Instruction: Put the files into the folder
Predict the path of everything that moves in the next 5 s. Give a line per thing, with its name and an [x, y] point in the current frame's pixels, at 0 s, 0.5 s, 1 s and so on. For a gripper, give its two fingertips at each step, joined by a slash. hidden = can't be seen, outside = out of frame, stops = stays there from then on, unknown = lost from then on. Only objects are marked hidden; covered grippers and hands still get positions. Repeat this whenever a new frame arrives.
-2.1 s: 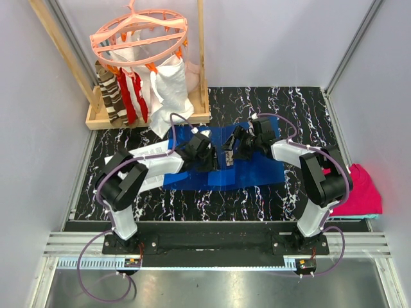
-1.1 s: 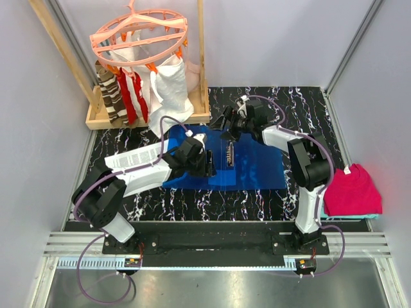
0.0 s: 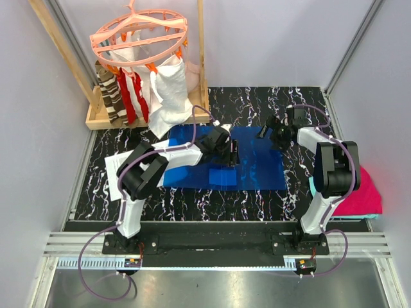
blue folder: [224, 158] [237, 155] stops
robot's left gripper: [228, 162]/[240, 163] [240, 160]/[252, 161] [214, 148]/[231, 148] [136, 161]/[150, 147] [135, 173]/[142, 156] [132, 173]/[138, 155] [131, 175]/[137, 156] [131, 175]/[137, 157] stops
robot's right gripper: [256, 137]/[270, 147] [267, 140]/[281, 152] [262, 127]/[277, 138] [186, 124]/[202, 126] [166, 137]/[179, 136] [164, 144]/[176, 143] [164, 146]/[174, 145] [163, 151]/[176, 146] [162, 148]/[170, 145] [157, 153]/[168, 149] [151, 155]/[163, 152]

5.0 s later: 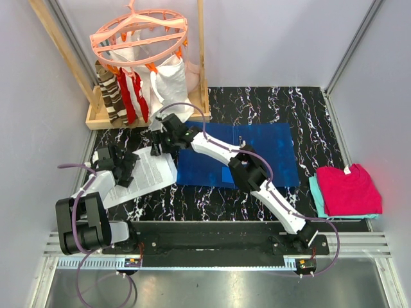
blue folder: [238, 155] [240, 155] [244, 155] stops
white sheet with dense text: [138, 174] [138, 174] [139, 174] [138, 174] [137, 173] [142, 167] [176, 149] [254, 135] [286, 142] [275, 143] [274, 145]
white sheet with printed form: [141, 173] [141, 174] [142, 174] [143, 174] [144, 174] [146, 174] [152, 176] stops
robot's left gripper: [132, 178]/[138, 160] [132, 178]/[138, 160] [132, 177]/[139, 159] [134, 178]/[140, 160] [136, 177]/[143, 160] [133, 170]/[143, 154] [154, 137]/[169, 128] [193, 148]/[210, 144] [186, 153]/[203, 147] [183, 163]/[199, 154] [189, 163]/[204, 154]
robot's right gripper: [151, 155]/[163, 152] [153, 160]/[164, 160] [155, 157]/[165, 161] [157, 155]/[167, 163] [157, 152]/[164, 157] [156, 150]/[156, 150] [201, 131]/[201, 131] [286, 133]/[286, 133] [312, 143]/[312, 143] [302, 157]/[302, 157] [299, 160]/[299, 160]

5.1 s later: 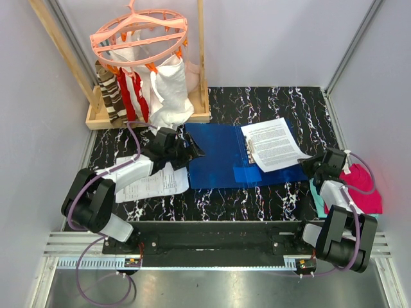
robot's left gripper: [190, 163]/[204, 154] [191, 163]/[205, 155] [191, 164]/[206, 155] [191, 164]/[206, 155] [156, 152]/[171, 141] [138, 183]/[145, 164] [141, 187]/[148, 168] stops
robot's right gripper: [299, 160]/[299, 160] [292, 163]/[294, 169] [288, 170]/[291, 176] [290, 172]/[291, 174] [246, 141]/[261, 147] [172, 145]/[188, 138] [162, 153]/[174, 141] [163, 161]/[174, 149] [160, 161]/[172, 147] [158, 157]/[169, 143] [157, 160]/[168, 146]

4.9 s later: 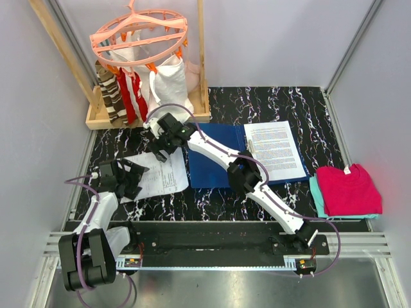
white sheet with printed form: [152, 175] [152, 175] [152, 174] [151, 174] [152, 174] [150, 185] [149, 189] [149, 189] [150, 187] [148, 189] [147, 190]
robot's left gripper: [140, 188]/[147, 170] [140, 188]/[147, 169] [140, 187]/[147, 169] [140, 187]/[147, 169] [140, 187]/[147, 169] [135, 188]/[145, 170] [132, 190]/[142, 173] [132, 190]/[142, 172] [133, 188]/[143, 170] stops
robot's right gripper: [158, 159]/[169, 145] [156, 164]/[167, 154] [155, 170]/[167, 161] [150, 170]/[160, 160] [151, 173]/[161, 164] [153, 174]/[165, 168] [152, 172]/[164, 166] [149, 169]/[162, 162] [148, 172]/[160, 167] [147, 175]/[159, 172] [151, 179]/[162, 178]

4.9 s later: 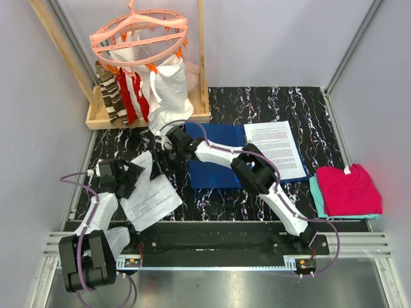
blue folder: [247, 155] [247, 155] [247, 155] [247, 155] [247, 155] [247, 155] [246, 155] [240, 156] [234, 157] [230, 158] [229, 158]
white sheet with dense text: [275, 151] [275, 151] [275, 151] [275, 151] [275, 151] [275, 151] [275, 151] [269, 152] [263, 155] [259, 157] [259, 158]
white sheet with printed form: [147, 191] [146, 190] [143, 185] [167, 170] [229, 155] [262, 151] [263, 148] [260, 149] [258, 154] stops
robot's left gripper: [134, 187]/[143, 169] [135, 186]/[144, 168] [131, 177]/[141, 160] [131, 153]/[145, 141] [171, 162]/[187, 157] [185, 168]/[201, 163] [193, 169]/[196, 168] [188, 168]/[188, 168] [180, 168]/[180, 168] [176, 166]/[176, 166] [175, 166]/[175, 166]
robot's right gripper: [151, 179]/[162, 178] [152, 178]/[157, 177] [152, 174]/[152, 174] [164, 158]/[164, 158] [244, 147]/[244, 147] [267, 151]/[267, 151] [268, 143]/[268, 143] [267, 140]/[267, 140] [272, 150]/[272, 150] [276, 151]/[276, 151] [273, 149]/[273, 149]

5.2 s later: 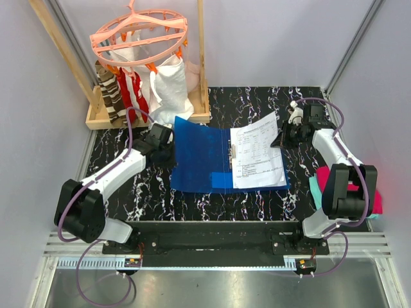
robot's left gripper: [175, 166]/[175, 166] [175, 165]/[175, 165] [176, 165]/[176, 165] [176, 165]/[176, 165] [173, 165]/[177, 165] [167, 163]/[181, 162] [169, 154]/[185, 153] [188, 155]/[202, 154] [158, 158]/[176, 151] [156, 163]/[173, 155] [156, 165]/[173, 158]
robot's right gripper: [272, 146]/[272, 146] [269, 147]/[269, 147] [268, 147]/[268, 147] [265, 147]/[265, 147] [266, 145]/[272, 146] [276, 141]/[293, 144] [265, 137]/[283, 141] [242, 137]/[253, 140] [227, 134]/[237, 135] [228, 139]/[234, 139] [229, 141]/[233, 141]

